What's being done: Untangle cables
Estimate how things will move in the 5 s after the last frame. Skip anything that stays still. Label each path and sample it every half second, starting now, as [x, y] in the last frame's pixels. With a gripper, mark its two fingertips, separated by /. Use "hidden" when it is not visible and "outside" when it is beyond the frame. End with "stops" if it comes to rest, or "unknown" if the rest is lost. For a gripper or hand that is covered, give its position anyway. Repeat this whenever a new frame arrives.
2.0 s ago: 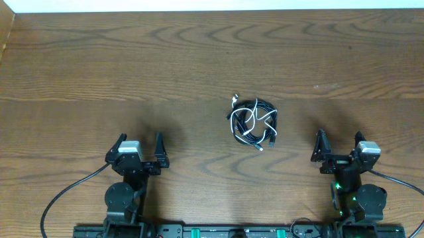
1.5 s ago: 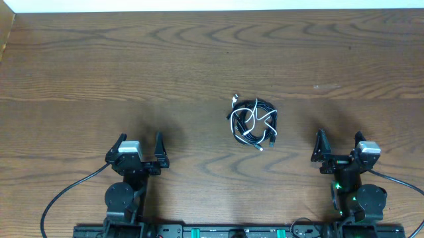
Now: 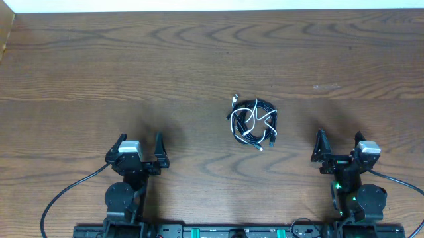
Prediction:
robot's left gripper: [126, 133]/[160, 134] [126, 133]/[160, 134] [126, 133]/[160, 134] [126, 133]/[160, 134] [126, 133]/[160, 134] [127, 131]/[161, 132] [131, 122]/[167, 128] [147, 114]/[180, 120] [161, 124]/[189, 127] [180, 131]/[203, 140] [169, 120]/[194, 121]

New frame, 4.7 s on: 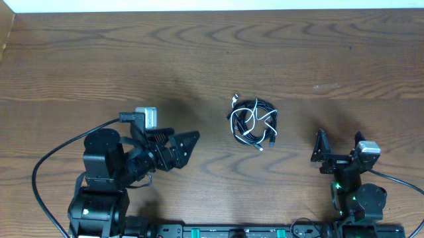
robot's left gripper: [175, 129]/[199, 134] [170, 119]/[194, 116] [165, 128]/[189, 116] [170, 132]/[194, 119] [169, 131]/[195, 116] [172, 131]/[197, 116] [196, 127]/[225, 122] [206, 125]/[232, 121] [206, 124]/[232, 121] [209, 124]/[231, 121] [228, 117]/[249, 117]

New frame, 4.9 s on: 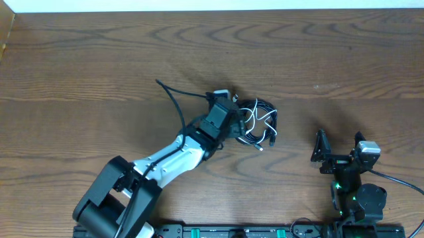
black coiled cable: [254, 122] [254, 122] [254, 123] [243, 123] [221, 121] [221, 129] [227, 139] stops
white cable: [252, 124] [253, 124] [254, 124] [248, 121] [230, 119] [228, 126] [231, 136] stops
robot's left gripper: [222, 119]/[243, 118] [229, 122]/[246, 122] [237, 121]/[240, 121] [231, 121]/[232, 121] [203, 118]/[204, 117] [202, 123]/[203, 122] [207, 144]/[223, 134] [218, 141]/[219, 141] [219, 142]/[220, 141] [218, 144]/[218, 143] [230, 138]/[231, 137]

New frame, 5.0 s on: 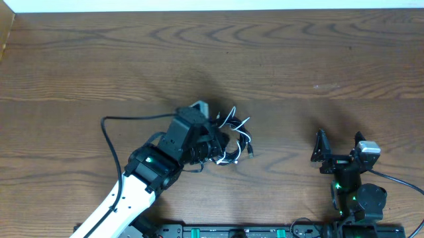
black coiled cable: [227, 139] [227, 139] [227, 139] [227, 139] [229, 138] [232, 131] [237, 125] [242, 122] [245, 125] [250, 128] [255, 130]
white cable: [231, 136] [231, 136] [231, 136] [232, 138] [235, 137] [242, 133] [248, 130] [253, 129] [255, 133] [259, 137] [265, 140]
robot's left gripper: [230, 138]/[231, 137] [223, 142]/[242, 134] [184, 150]/[207, 141] [198, 147]/[216, 139] [207, 143]/[224, 135] [219, 138]/[220, 137] [224, 120]/[225, 119] [228, 121]/[230, 121] [230, 122]/[231, 122] [233, 124]/[234, 124] [240, 126]/[241, 125]
robot's right gripper: [321, 131]/[355, 134] [321, 131]/[355, 134] [321, 131]/[355, 134] [321, 131]/[355, 134] [321, 131]/[355, 134] [321, 131]/[355, 134] [321, 131]/[355, 134] [316, 131]/[342, 134] [294, 146]/[302, 139] [282, 161]/[282, 162] [277, 164]/[279, 168]

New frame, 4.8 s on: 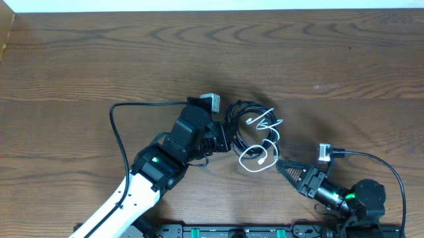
black coiled cable: [252, 130] [259, 130] [266, 130] [263, 128] [257, 129] [264, 139] [268, 144] [267, 144] [269, 141] stops
white cable: [262, 140] [271, 139] [280, 138] [276, 137] [265, 143] [271, 153] [273, 161] [268, 163] [267, 161] stops
robot's left gripper: [236, 126]/[238, 126] [243, 128]/[244, 128] [252, 123]/[253, 123] [248, 124]/[250, 125] [245, 126]/[246, 127] [252, 134]/[253, 135] [258, 141]/[259, 142] [260, 139]/[261, 140] [262, 138]/[263, 140] stops
robot's right gripper: [278, 163]/[278, 166] [281, 160]/[285, 163] [299, 151]/[303, 153] [295, 145]/[302, 147] [293, 144]/[293, 148] [296, 143]/[297, 148] [296, 144]/[295, 149] [291, 149]/[290, 153] [286, 157]/[285, 159] [289, 154]/[288, 157] [290, 151]/[288, 157]

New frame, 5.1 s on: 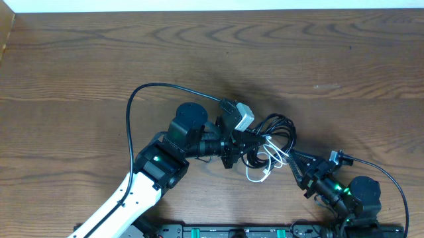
black coiled cable: [270, 141] [276, 143] [275, 140] [264, 127] [263, 124] [265, 125] [267, 126] [269, 128] [270, 131] [278, 135] [283, 135]
white cable: [268, 159] [273, 161] [275, 159] [267, 146] [267, 143] [269, 144] [270, 145] [271, 146] [270, 148] [274, 152] [279, 149]
robot's left gripper: [265, 139]/[266, 140] [272, 144]/[273, 145] [269, 136]/[270, 137] [245, 110]/[245, 111] [257, 121]/[257, 122] [261, 123]/[262, 124] [261, 123]/[262, 124] [262, 126]/[263, 127] [264, 129]/[264, 130] [274, 142]/[275, 143] [275, 136]/[275, 138]
robot's right gripper: [291, 151]/[289, 156] [294, 150]/[294, 151] [311, 145]/[311, 145] [310, 134]/[313, 138] [300, 137]/[298, 140] [296, 142]/[294, 147] [299, 139]/[295, 145] [298, 139]/[293, 145] [296, 141]/[291, 147] [296, 141]/[293, 145] [300, 152]/[300, 152]

